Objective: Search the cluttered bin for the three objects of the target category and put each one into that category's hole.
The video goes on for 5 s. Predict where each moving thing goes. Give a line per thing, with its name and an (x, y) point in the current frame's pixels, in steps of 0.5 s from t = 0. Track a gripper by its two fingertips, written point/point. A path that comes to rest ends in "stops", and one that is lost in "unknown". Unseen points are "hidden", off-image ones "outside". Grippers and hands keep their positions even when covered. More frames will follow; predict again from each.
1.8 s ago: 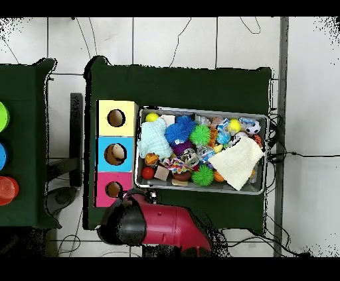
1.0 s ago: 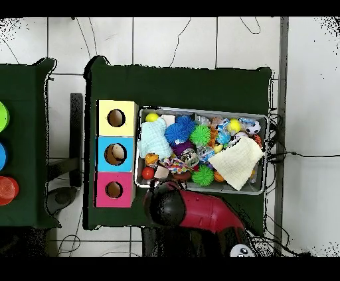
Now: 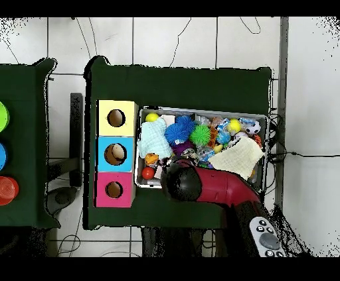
gripper: (175, 158)/(186, 158) (186, 151)/(197, 150) (195, 148)/(206, 147) (199, 150)/(209, 149) (205, 152)/(215, 151) (214, 155)/(224, 154) (206, 157)/(215, 154) (193, 154)/(202, 151) (210, 159)/(220, 156) (208, 159)/(218, 156) (204, 155)/(213, 152)

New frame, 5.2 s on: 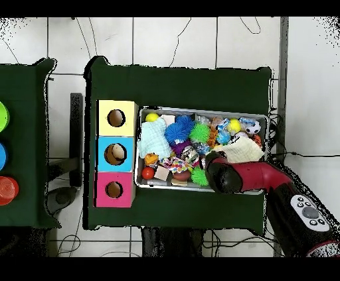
gripper: (204, 154)/(213, 151) (203, 154)/(213, 151) (204, 153)/(213, 151) (205, 151)/(215, 148) (206, 152)/(215, 149) (212, 144)/(222, 141) (220, 140)/(229, 138) (218, 146)/(228, 143) (213, 150)/(222, 147) stops

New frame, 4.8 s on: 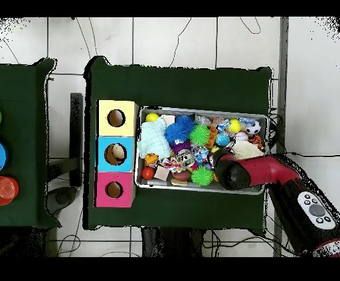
small yellow toy: (216, 151) (217, 154) (217, 157) (217, 158) (217, 159) (217, 160) hidden hidden hidden hidden hidden
gripper: (212, 151)/(221, 147) (212, 153)/(221, 149) (214, 158)/(223, 154) (215, 159)/(221, 156) (217, 158)/(219, 158) (217, 160)/(219, 159) (217, 165)/(219, 164) (216, 171)/(218, 171) (204, 177)/(206, 176) (180, 181)/(182, 181) (161, 192)/(163, 192)

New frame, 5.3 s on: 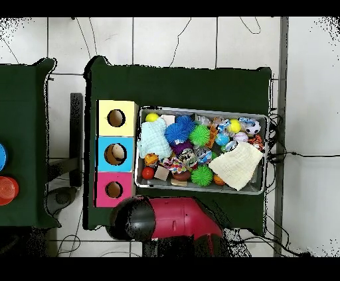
small yellow toy: hidden (129, 210) (123, 215) (121, 217) (114, 219) (110, 220) (114, 220) (116, 218) (115, 218) hidden hidden
gripper: (144, 204)/(146, 204) (127, 215)/(129, 214) (124, 217)/(126, 217) (121, 219)/(123, 219) (113, 220)/(115, 220) (109, 223)/(111, 223) (116, 220)/(118, 220) (116, 219)/(118, 219) (110, 223)/(112, 223) (106, 236)/(108, 236) (105, 222)/(108, 223)

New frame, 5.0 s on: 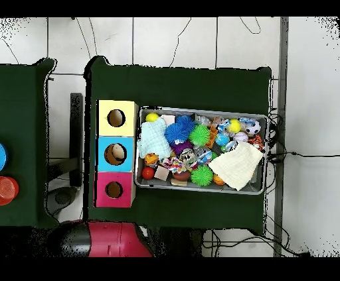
gripper: (105, 227)/(108, 227) (104, 211)/(106, 211) (107, 203)/(109, 203) (109, 200)/(111, 200) (111, 196)/(113, 197) (118, 189)/(120, 189) (121, 185)/(123, 185) (122, 184)/(124, 185) (122, 184)/(124, 185) (116, 184)/(124, 185) (116, 184)/(124, 185)

